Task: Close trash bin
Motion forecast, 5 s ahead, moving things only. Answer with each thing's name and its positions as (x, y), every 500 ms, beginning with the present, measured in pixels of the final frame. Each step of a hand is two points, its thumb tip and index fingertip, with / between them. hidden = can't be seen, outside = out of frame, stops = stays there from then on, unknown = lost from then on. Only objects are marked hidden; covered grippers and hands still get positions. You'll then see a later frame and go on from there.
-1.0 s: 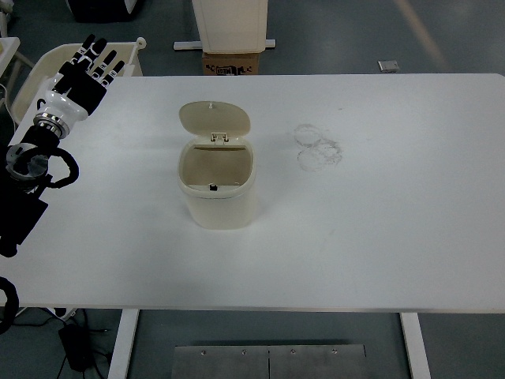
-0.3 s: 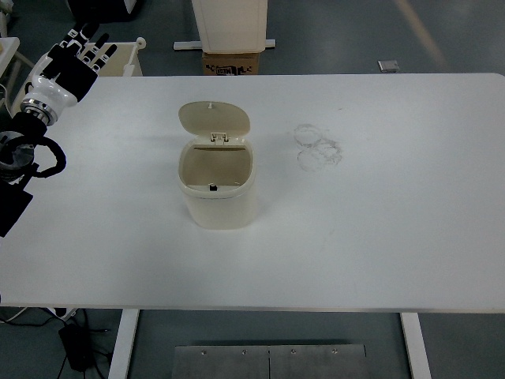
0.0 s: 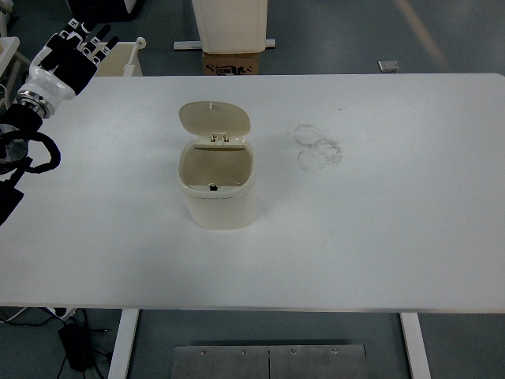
cream trash bin lid: (215, 119) (215, 119) (215, 119) (215, 119) (215, 119) (215, 119) (215, 119) (215, 119) (215, 119) (215, 131) (215, 151)
black and white robot hand: (92, 49)/(117, 38) (91, 36)/(115, 20) outside outside (149, 67)/(164, 21) (180, 89)/(210, 32) (206, 103)/(244, 43) (190, 122)/(230, 67) (188, 145)/(234, 88) (192, 170)/(243, 114) (186, 203)/(240, 149)

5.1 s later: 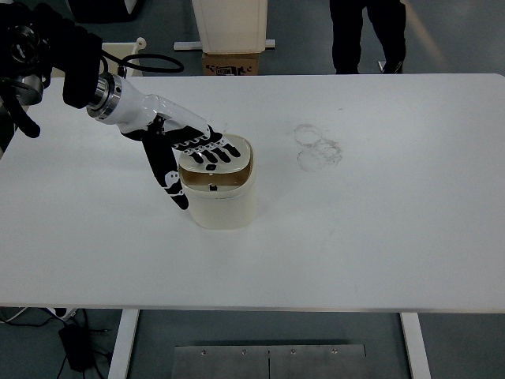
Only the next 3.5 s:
black and white robot hand: (185, 208)/(239, 156) (184, 223)/(238, 171) (180, 225)/(233, 174) (179, 228)/(231, 177) (186, 143)/(227, 89) (193, 63)/(223, 7) outside outside

